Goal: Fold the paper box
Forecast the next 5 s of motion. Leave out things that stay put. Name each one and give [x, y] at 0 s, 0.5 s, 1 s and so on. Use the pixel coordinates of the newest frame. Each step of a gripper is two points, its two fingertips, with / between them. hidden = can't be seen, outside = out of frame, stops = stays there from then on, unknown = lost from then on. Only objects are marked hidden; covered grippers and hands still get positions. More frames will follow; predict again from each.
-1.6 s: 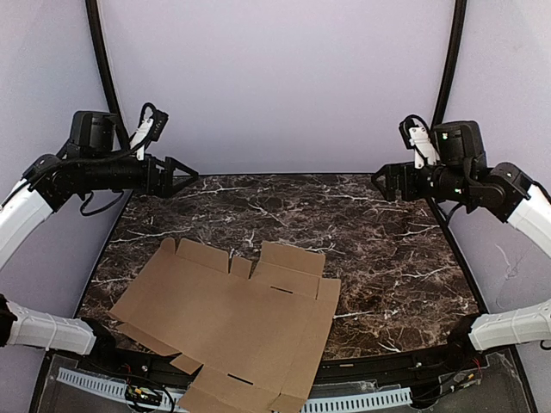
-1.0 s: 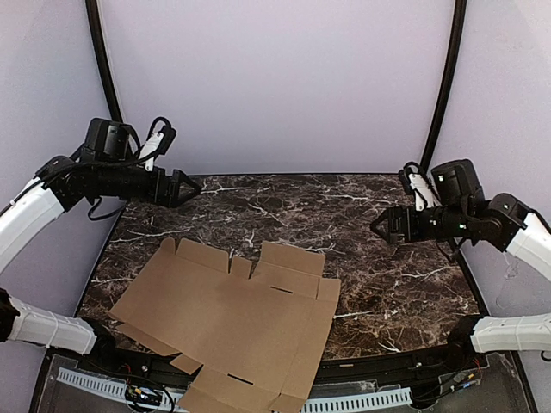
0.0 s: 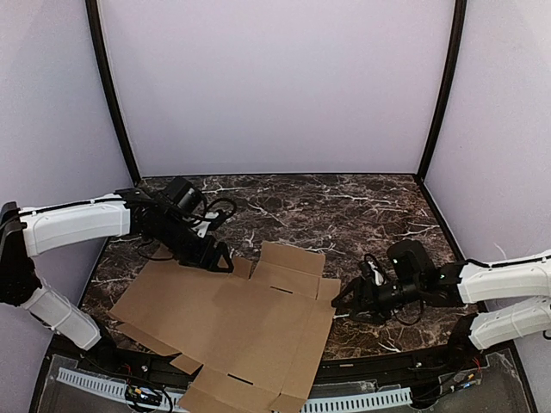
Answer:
brown cardboard box blank: [234, 320] [242, 308] [249, 296] [259, 281] [271, 272] [266, 291] [265, 293] [265, 292] [265, 292] [266, 290] [269, 276]
robot's left gripper: [211, 266]/[232, 270] [210, 275]/[231, 279] [209, 275]/[229, 279] [210, 255]/[230, 259] [209, 252]/[230, 257] [213, 252]/[233, 257] [225, 265]/[244, 270] [227, 279]/[242, 282] [226, 290]/[238, 293] [229, 290]/[239, 292] [228, 283]/[240, 286]
robot's right gripper: [333, 304]/[350, 317] [317, 317]/[328, 325] [315, 314]/[317, 315] [342, 261]/[342, 261] [349, 250]/[349, 250] [340, 245]/[348, 247] [352, 275]/[363, 281] [342, 275]/[352, 281] [337, 271]/[345, 276] [337, 274]/[340, 276] [336, 250]/[336, 250]

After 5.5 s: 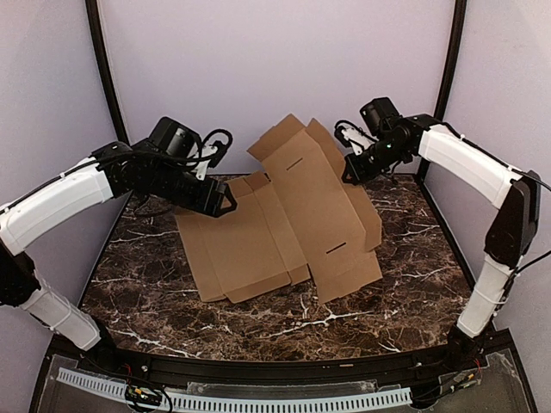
brown cardboard box blank: [283, 219] [300, 253] [305, 283] [305, 288] [304, 283] [295, 275] [284, 266] [277, 262] [286, 263] [298, 263] [303, 264]
robot's left gripper: [213, 201]/[235, 207] [191, 198]/[215, 204] [189, 206]/[213, 210] [214, 191]/[220, 190] [229, 191]/[229, 191] [235, 198]/[235, 198] [236, 200]/[236, 200] [243, 202]/[243, 201] [224, 200]/[226, 200] [196, 211]/[200, 211] [228, 260]/[230, 259]
robot's right gripper: [343, 181]/[344, 181] [327, 181]/[327, 181] [300, 201]/[300, 201] [301, 206]/[301, 206] [300, 204]/[300, 204] [295, 187]/[295, 187] [290, 196]/[290, 196] [282, 204]/[282, 204] [291, 205]/[291, 205] [302, 199]/[302, 199] [304, 196]/[304, 196]

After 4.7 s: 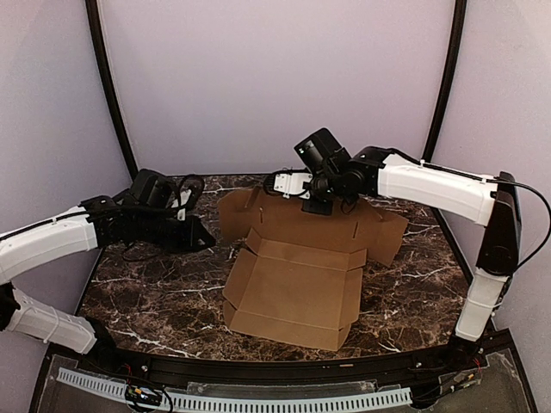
brown cardboard box blank: [302, 263] [304, 265] [307, 267] [309, 269] [307, 268] [306, 267] [306, 267] [306, 267] [309, 269] [312, 272] [312, 273]
robot's left gripper: [212, 242]/[214, 242] [238, 265]/[241, 264] [233, 284]/[234, 284] [236, 286]/[236, 285] [239, 245]/[242, 244] [238, 228]/[238, 228] [240, 244]/[240, 244] [250, 242]/[250, 242] [261, 235]/[261, 235] [273, 238]/[273, 238] [287, 242]/[287, 242]
robot's right gripper: [305, 195]/[305, 195] [306, 199]/[306, 199] [309, 201]/[309, 201] [312, 204]/[312, 203] [315, 203]/[315, 203] [314, 202]/[314, 202] [313, 204]/[314, 204] [315, 206]/[315, 205] [323, 206]/[323, 206] [337, 206]/[337, 206] [341, 208]/[341, 208]

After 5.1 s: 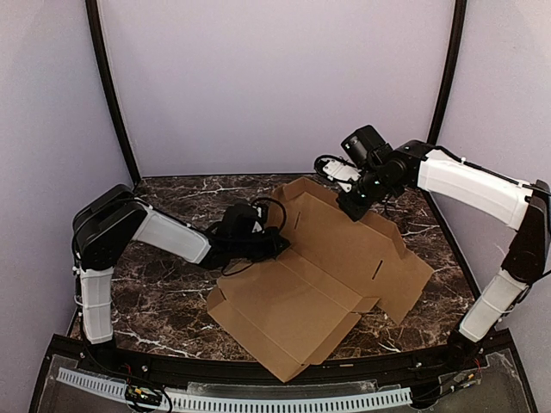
brown cardboard box blank: [313, 274] [312, 277] [312, 282] [314, 291] [318, 301] [316, 296] [316, 295] [314, 296] [314, 298] stops
robot's left gripper: [289, 244]/[289, 244] [292, 260]/[292, 260] [283, 241]/[283, 241] [237, 205]/[239, 205] [209, 228]/[210, 228] [224, 260]/[231, 262] [227, 263]/[236, 266] [197, 228]/[203, 229] [215, 237]/[215, 237] [240, 240]/[240, 240] [240, 249]/[240, 249]
robot's right gripper: [341, 208]/[341, 208] [341, 210]/[341, 209] [341, 210]/[341, 210] [337, 214]/[337, 214] [325, 221]/[325, 221] [312, 216]/[312, 216] [308, 217]/[308, 217] [310, 219]/[310, 219] [308, 224]/[308, 224] stops

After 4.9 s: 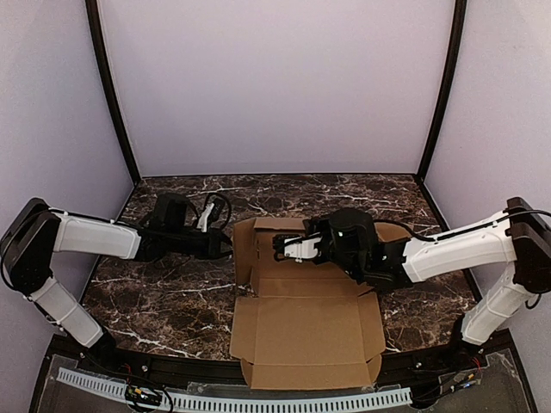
brown cardboard box blank: [311, 300] [310, 302] [309, 305] [308, 307] [307, 309] [307, 310] [305, 311] [302, 313] [300, 314] stops
robot's left gripper: [240, 248]/[240, 248] [247, 256]/[247, 256] [243, 266]/[243, 266] [233, 276]/[239, 278] [235, 276]/[242, 281] [243, 277]/[252, 284] [242, 272]/[253, 280] [242, 265]/[254, 274] [244, 257]/[257, 267] [251, 248]/[264, 257] [256, 241]/[269, 249]
robot's right gripper: [305, 223]/[305, 222] [301, 226]/[301, 226] [299, 235]/[299, 235] [298, 240]/[298, 240] [301, 245]/[301, 245] [301, 248]/[301, 248] [301, 250]/[301, 250] [303, 252]/[303, 252] [307, 252]/[307, 252] [308, 246]/[308, 246] [311, 239]/[311, 239]

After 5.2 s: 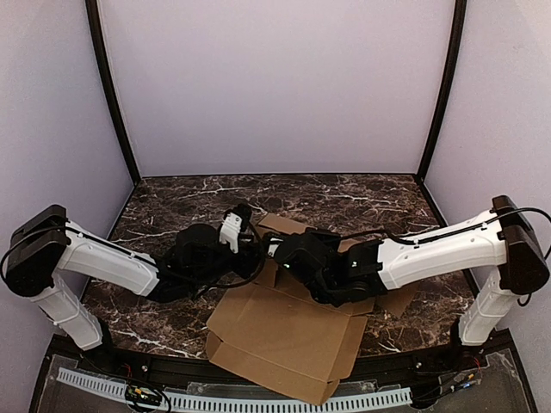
brown cardboard box blank: [298, 309] [296, 309] [296, 309] [295, 311] [296, 317] [294, 325] [289, 333] [288, 336] stops
robot's left gripper: [257, 238]/[268, 244] [261, 237]/[267, 241] [264, 242]/[276, 248] [267, 242]/[268, 243] [271, 245]/[272, 245] [273, 247]/[273, 247] [274, 256]/[274, 256] [276, 259]/[276, 259] [277, 261]/[277, 262] [278, 264]/[282, 270] [289, 262]/[289, 263]
robot's right gripper: [310, 236]/[310, 236] [312, 236]/[312, 235] [311, 236]/[312, 236] [312, 239]/[314, 235] [291, 267]/[305, 234] [291, 267]/[312, 226] [296, 231]/[318, 205] [287, 220]/[289, 218] [273, 235]/[273, 235] [269, 243]/[269, 243] [271, 244]/[271, 244]

